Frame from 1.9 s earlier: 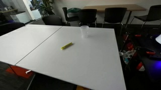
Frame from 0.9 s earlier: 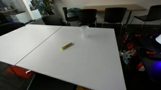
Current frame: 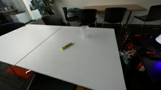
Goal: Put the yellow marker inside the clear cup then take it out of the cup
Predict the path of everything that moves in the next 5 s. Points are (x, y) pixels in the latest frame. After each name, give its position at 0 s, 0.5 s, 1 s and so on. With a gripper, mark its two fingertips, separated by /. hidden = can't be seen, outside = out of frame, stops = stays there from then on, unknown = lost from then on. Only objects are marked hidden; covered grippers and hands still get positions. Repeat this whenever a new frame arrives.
gripper: outside outside (77, 1)/(88, 4) (78, 8)/(88, 10) (72, 11)/(81, 14) (64, 19)/(72, 23) (63, 27)/(70, 30) (65, 35)/(71, 38) (65, 38)/(71, 41) (65, 39)/(70, 41) (65, 41)/(70, 43)

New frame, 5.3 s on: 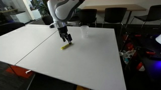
yellow marker: (67, 46) (67, 46) (67, 46) (67, 46) (66, 42) (71, 34) (75, 26) (78, 22) (80, 21) (83, 20) (84, 20)
gripper: (65, 42)/(70, 44) (65, 43)/(71, 45) (67, 45)/(70, 47) (67, 46)/(68, 46) (64, 42)/(65, 43) (65, 34)/(66, 34) (75, 24)/(76, 25) (76, 23)/(78, 24) (77, 21)/(79, 21) (82, 19)/(84, 19) (83, 16)/(84, 16)

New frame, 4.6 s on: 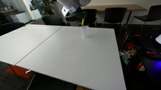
yellow marker: (84, 20) (84, 20) (84, 20) (84, 23) (84, 27) (85, 32) stops
gripper: (83, 19)/(85, 18) (83, 16)/(84, 16) (84, 19)/(86, 19) (83, 21)/(85, 21) (84, 24)/(85, 24) (82, 24)/(87, 24) (79, 21)/(87, 20) (78, 16)/(87, 16) (78, 14)/(86, 16) (80, 11)/(87, 13) (85, 10)/(88, 13)

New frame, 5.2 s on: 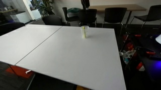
gripper: (85, 10)/(88, 13) (84, 6)/(90, 8) outside outside outside outside (82, 2)/(91, 0) (82, 8)/(91, 7) (81, 16)/(90, 14) (80, 21)/(88, 20) (82, 24)/(87, 23)

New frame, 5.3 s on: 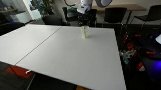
yellow marker: (84, 32) (84, 32) (84, 32) (84, 32) (84, 32) (84, 32) (84, 32) (84, 31) (85, 30) (85, 29) (84, 24)
gripper: (82, 25)/(88, 24) (82, 26)/(88, 25) (81, 27)/(86, 26) (81, 28)/(86, 27) (80, 29)/(85, 28) (80, 29)/(85, 28) (81, 29)/(86, 28) (83, 30)/(85, 29) (83, 30)/(84, 29) (84, 27)/(85, 26) (84, 19)/(86, 18)

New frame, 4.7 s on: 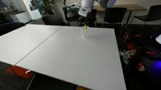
yellow marker: (86, 28) (83, 22) (81, 16) (78, 18) (76, 26) (77, 32) (80, 40) (83, 48) (84, 50) stops
gripper: (84, 25)/(86, 24) (83, 15)/(85, 15) (80, 7)/(82, 7) (76, 11)/(78, 11) (73, 21)/(75, 21) (72, 26)/(74, 25) (74, 40)/(75, 39) (78, 46)/(79, 44) (78, 49)/(79, 48) (78, 52)/(79, 49) (74, 53)/(78, 45)

